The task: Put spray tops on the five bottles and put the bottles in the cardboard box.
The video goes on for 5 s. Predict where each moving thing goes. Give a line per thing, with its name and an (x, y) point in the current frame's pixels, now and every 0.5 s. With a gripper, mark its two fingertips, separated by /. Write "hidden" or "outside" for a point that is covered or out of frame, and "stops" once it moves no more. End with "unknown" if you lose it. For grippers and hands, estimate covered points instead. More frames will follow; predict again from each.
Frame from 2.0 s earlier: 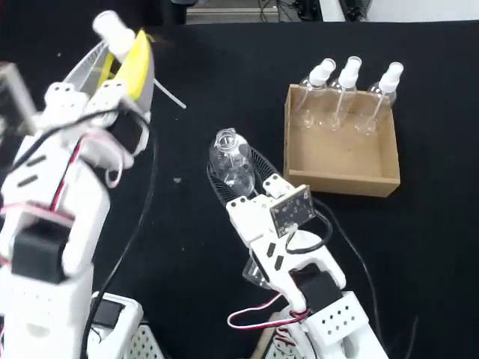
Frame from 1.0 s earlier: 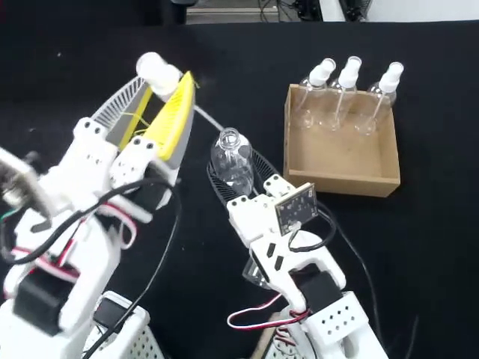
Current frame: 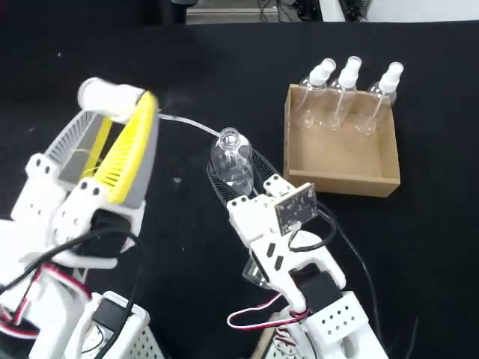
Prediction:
white spray top with tube: (137, 108) (167, 94) (186, 105) (185, 105) (182, 106) (175, 107) (181, 103) (187, 109) (215, 111) (229, 135) (229, 137)
left gripper: (107, 103)/(149, 91) (142, 82)/(182, 77) (162, 89)/(202, 91) (161, 87)/(203, 91) (157, 89)/(200, 91) (147, 94)/(194, 95) (156, 90)/(199, 91) (164, 90)/(205, 94) (200, 79)/(236, 91) (205, 80)/(253, 99) (172, 65)/(219, 78)

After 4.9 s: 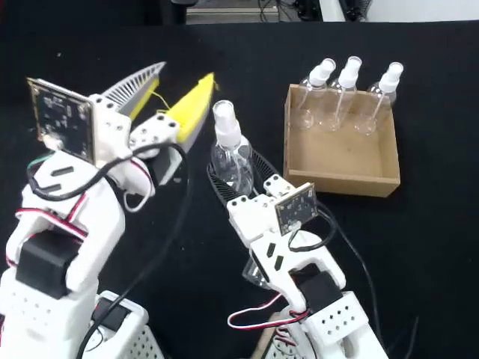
white spray top with tube: (229, 137) (228, 136) (228, 136) (228, 136) (241, 132) (329, 123) (430, 133) (457, 146) (466, 144) hidden hidden
clear plastic bottle: (232, 162) (232, 162) (232, 162) (232, 162) (243, 160) (323, 155) (420, 164) (445, 177) (456, 169) (469, 153) (469, 157)
left gripper: (165, 62)/(213, 73) (197, 76)/(241, 98) (192, 100)/(231, 119) (161, 130)/(196, 138) (153, 155)/(184, 157) (159, 164)/(189, 167) (164, 165)/(195, 169) stops
right gripper: (209, 162)/(244, 146) (209, 162)/(244, 146) (209, 162)/(244, 146) (209, 162)/(244, 146) (220, 157)/(257, 143) (301, 147)/(341, 144) (399, 152)/(441, 162) (428, 163)/(470, 178) (443, 152)/(477, 170) (467, 134)/(478, 154) (467, 139)/(478, 158)

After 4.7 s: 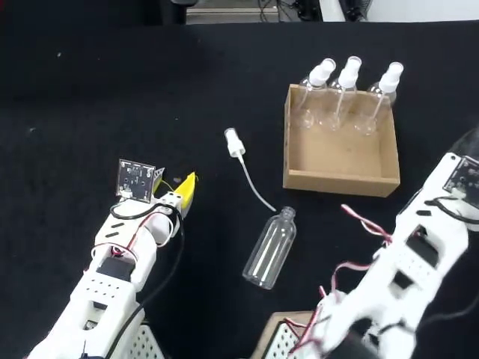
clear plastic bottle: (472, 150) (468, 160) (464, 171) (460, 181) (455, 187) (466, 200) (471, 206) (471, 210) (474, 215) (478, 216) (475, 221)
right gripper: (472, 131)/(478, 150) (465, 143)/(478, 162) (458, 155)/(478, 174) (451, 166)/(478, 186) (445, 172)/(475, 194) (460, 183)/(478, 206) (465, 188)/(478, 213) (469, 192)/(478, 219) (471, 197)/(478, 223) (473, 199)/(478, 225) (468, 204)/(478, 231)

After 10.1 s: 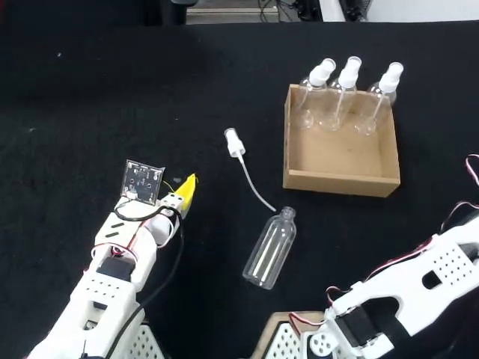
clear plastic bottle: hidden hidden hidden (475, 248) (472, 241) (472, 236) (473, 234) (474, 230) (475, 227) hidden hidden

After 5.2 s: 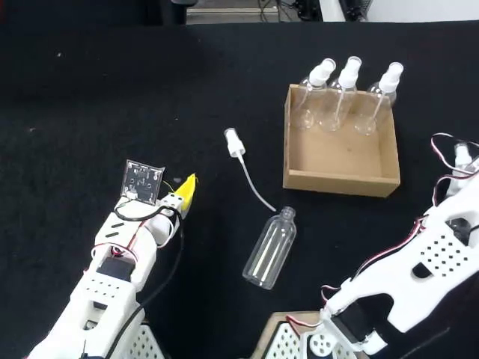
white spray top with tube: (464, 163) (474, 159) (477, 160) (475, 152) hidden hidden hidden (403, 114) (385, 153) (345, 173) (247, 139)
clear plastic bottle: hidden hidden hidden hidden (473, 194) hidden (472, 188) (463, 184) (451, 171) (402, 154) (325, 152)
right gripper: outside outside outside outside (472, 182)/(478, 204) outside (472, 152)/(478, 185) (460, 152)/(478, 182) (442, 139)/(477, 168) (385, 124)/(429, 143) (301, 134)/(346, 132)

